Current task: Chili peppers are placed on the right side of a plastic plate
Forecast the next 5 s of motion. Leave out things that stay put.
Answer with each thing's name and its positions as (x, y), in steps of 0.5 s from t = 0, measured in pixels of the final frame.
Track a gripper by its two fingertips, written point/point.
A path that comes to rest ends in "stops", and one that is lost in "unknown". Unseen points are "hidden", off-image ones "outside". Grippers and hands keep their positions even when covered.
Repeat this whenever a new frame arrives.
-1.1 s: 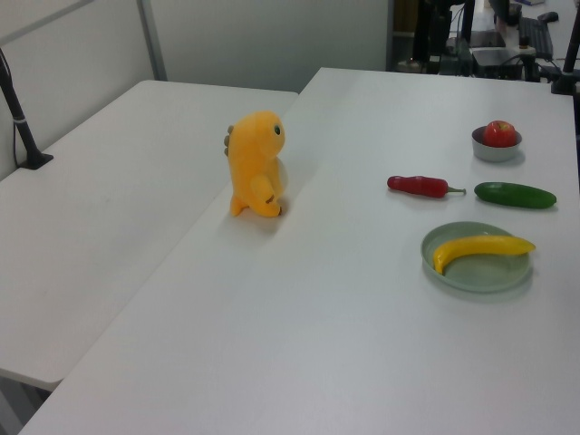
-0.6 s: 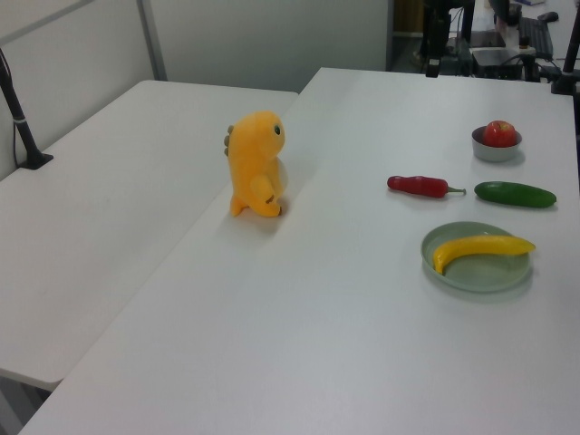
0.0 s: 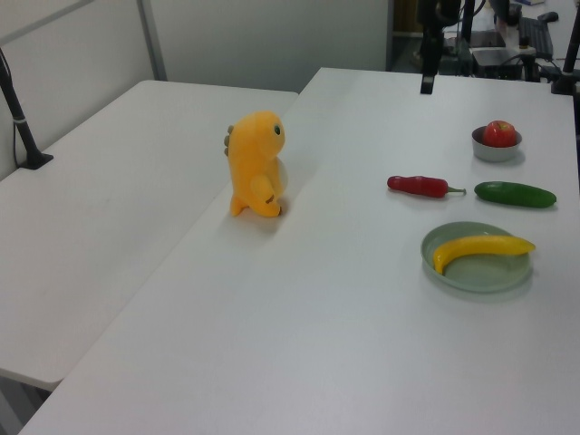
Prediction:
red chili pepper: (422, 187) (422, 187) (422, 187) (422, 187) (422, 187) (424, 182) (453, 175) (489, 179) (496, 199) (494, 215) (497, 220)
gripper: (430, 75)/(427, 93) (413, 112)/(409, 130) (412, 137)/(407, 156) (412, 156)/(408, 176) (419, 166)/(416, 186) (420, 176)/(419, 184) (456, 159)/(454, 166) (482, 175)/(482, 184) (487, 197)/(488, 205) (485, 203)/(486, 214) (471, 173)/(473, 195)

